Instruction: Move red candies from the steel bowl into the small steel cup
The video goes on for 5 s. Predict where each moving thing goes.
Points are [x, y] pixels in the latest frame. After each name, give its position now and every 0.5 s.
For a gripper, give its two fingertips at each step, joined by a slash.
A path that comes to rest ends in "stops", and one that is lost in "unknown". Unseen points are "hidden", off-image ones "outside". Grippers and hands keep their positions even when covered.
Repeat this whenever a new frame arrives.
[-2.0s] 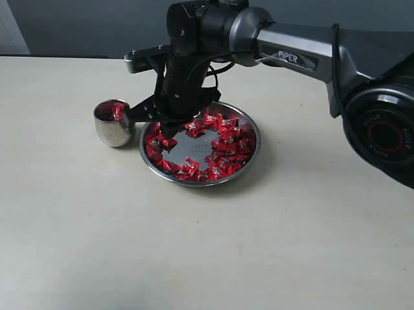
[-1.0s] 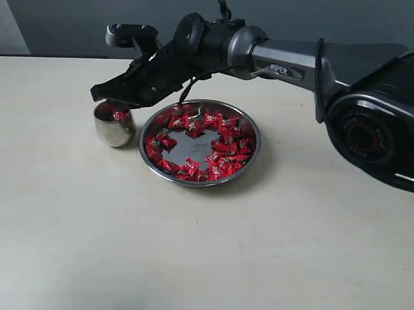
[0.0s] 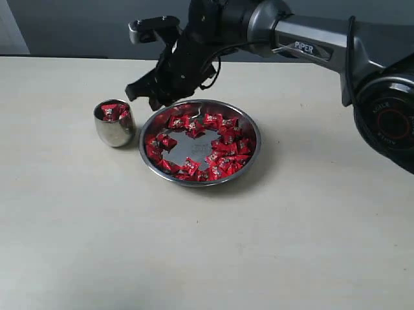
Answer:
red wrapped candy: [190, 166] [190, 166] [190, 166] [176, 147] [125, 90] [110, 105] [112, 110] stops
robot's right gripper: [142, 109]/[156, 105] [178, 158]/[190, 152] [183, 173]/[194, 167] [173, 148]/[181, 144] [117, 90]/[127, 89] [98, 99]/[109, 98] [97, 100]/[113, 98] [125, 119]/[140, 114] [156, 148]/[170, 142] [162, 163]/[175, 157] [169, 163]/[171, 162]

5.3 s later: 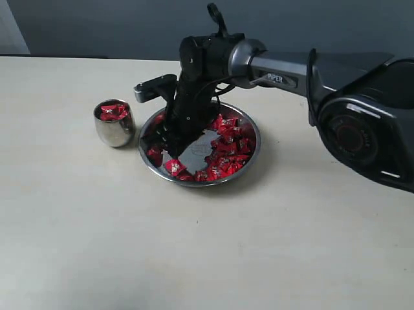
red wrapped candy: [175, 167] [172, 152] [172, 154] hidden hidden hidden [117, 108] stops
robot's right gripper: [169, 156]/[169, 156] [163, 126]/[163, 126] [162, 159]/[181, 149] [164, 143]/[172, 138] [118, 90]/[128, 88] [107, 103]/[118, 101] [106, 106]/[123, 102] [164, 123]/[178, 116] [181, 128]/[195, 121] [186, 132]/[199, 124] [189, 133]/[198, 128]

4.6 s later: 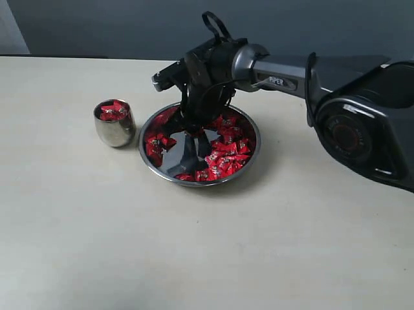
red wrapped candy: [195, 130] hidden hidden hidden hidden hidden hidden hidden hidden [102, 107] [102, 107]
robot's right gripper: [187, 134]/[199, 126] [189, 132]/[198, 127] [100, 93]/[112, 90] [97, 103]/[108, 100] [97, 109]/[108, 105] [100, 117]/[112, 113] [99, 112]/[111, 109] [99, 112]/[111, 108] [94, 114]/[118, 106] [95, 110]/[119, 101] [132, 120]/[152, 106]

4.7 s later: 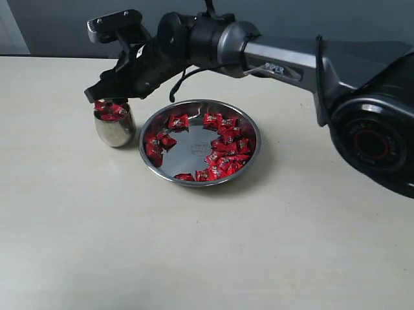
red wrapped candy: [168, 142] [168, 142] [168, 142] [168, 142] [170, 137] [172, 131] [149, 93] hidden hidden hidden [109, 114]
robot's right gripper: [99, 99]/[123, 90] [159, 135]/[177, 120] [162, 129]/[182, 115] [161, 141]/[183, 134] [155, 141]/[176, 136] [166, 140]/[173, 137] [126, 91]/[135, 89] [103, 103]/[112, 101] [103, 109]/[111, 107] [102, 114]/[113, 111] [99, 109]/[110, 105]

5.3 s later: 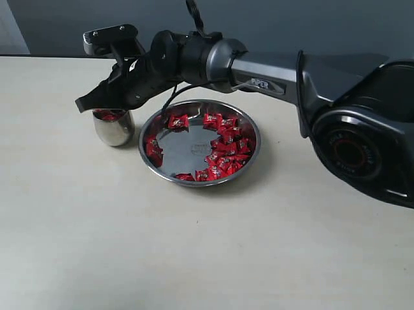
robot's right gripper: [98, 106]/[109, 103] [96, 103]/[108, 100] [95, 93]/[104, 91] [90, 100]/[108, 95] [100, 95]/[118, 88] [155, 111]/[171, 107] [166, 125]/[180, 118] [168, 123]/[182, 116] [169, 129]/[183, 122] [172, 128]/[179, 124] [118, 82]/[127, 80]

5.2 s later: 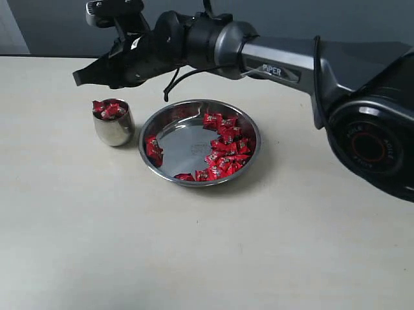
robot's right gripper: [98, 79]/[108, 77] [98, 86]/[107, 84] [103, 104]/[113, 101] [104, 106]/[113, 104] [104, 107]/[113, 105] [105, 108]/[114, 106] [107, 111]/[116, 108] [105, 112]/[118, 107] [104, 109]/[117, 104] [103, 106]/[117, 102] [97, 91]/[111, 86]

